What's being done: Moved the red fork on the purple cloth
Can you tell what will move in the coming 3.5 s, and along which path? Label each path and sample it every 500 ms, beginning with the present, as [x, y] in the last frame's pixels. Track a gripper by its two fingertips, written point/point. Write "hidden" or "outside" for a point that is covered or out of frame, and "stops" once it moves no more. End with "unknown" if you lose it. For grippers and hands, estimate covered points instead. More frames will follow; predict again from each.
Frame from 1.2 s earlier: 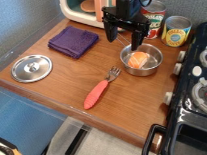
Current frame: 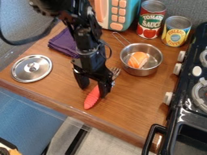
red-handled fork: [102, 88] [101, 88] [97, 73] [90, 53] [84, 43] [77, 36] [72, 38] [69, 40]
black robot gripper: [84, 89]/[103, 97] [91, 88]/[103, 94] [90, 72]/[100, 78] [84, 53]/[93, 57] [78, 42]/[87, 47] [71, 36]/[81, 40] [65, 36]/[79, 41] [61, 35]/[78, 42]

